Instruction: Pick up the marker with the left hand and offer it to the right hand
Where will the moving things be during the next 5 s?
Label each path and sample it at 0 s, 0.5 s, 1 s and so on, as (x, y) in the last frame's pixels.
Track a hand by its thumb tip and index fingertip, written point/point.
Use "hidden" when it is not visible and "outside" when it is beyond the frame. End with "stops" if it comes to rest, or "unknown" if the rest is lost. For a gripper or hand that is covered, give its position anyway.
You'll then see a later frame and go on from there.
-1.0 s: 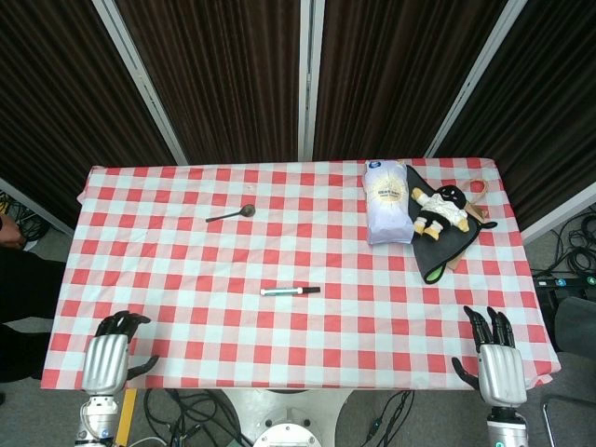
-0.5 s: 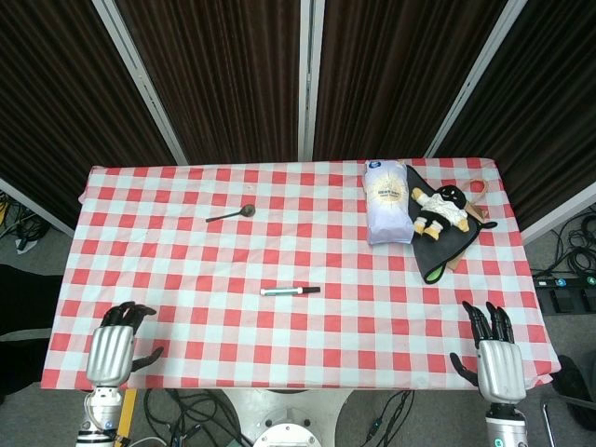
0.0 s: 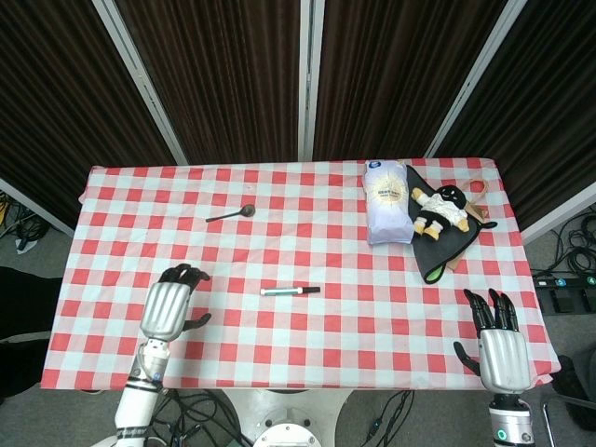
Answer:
white and teal marker: (288, 291) (288, 291) (288, 291) (288, 291) (288, 290) (295, 287) (310, 282) (321, 286) stops
black marker cap: (311, 290) (311, 290) (311, 290) (311, 290) (312, 288) (319, 283) (333, 276) (345, 280) stops
left hand: (210, 315)/(210, 277) (272, 311)/(275, 281) (273, 302)/(280, 273) (275, 298)/(280, 278) (276, 296)/(281, 282) (280, 294)/(284, 282) (292, 292)/(295, 278) (302, 295)/(305, 282) stops
right hand: (455, 342)/(465, 290) (454, 338)/(464, 286) (461, 339)/(471, 287) (460, 341)/(470, 289) (460, 340)/(470, 289) (455, 336)/(463, 286) (443, 328)/(445, 279) (391, 296)/(379, 266) (358, 288)/(345, 265) (349, 286)/(339, 272) (344, 285)/(338, 278)

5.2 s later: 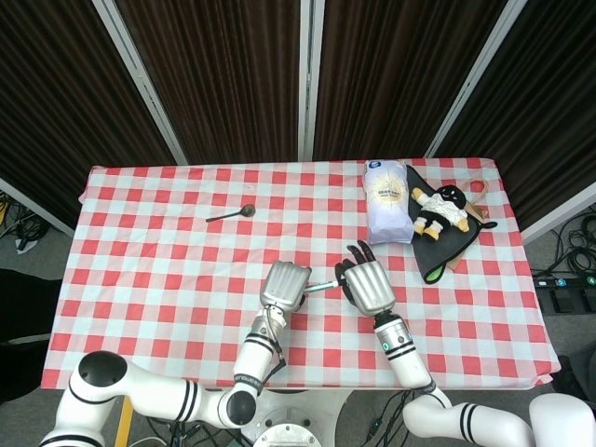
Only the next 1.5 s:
white and teal marker: (322, 286) (315, 286) (286, 286) (264, 288)
left hand: (304, 295)/(307, 282) (298, 295)/(300, 282) (272, 294)/(275, 281) (252, 295)/(254, 283)
right hand: (343, 285)/(339, 280) (347, 285)/(343, 281) (362, 288)/(359, 284) (370, 295)/(367, 291)

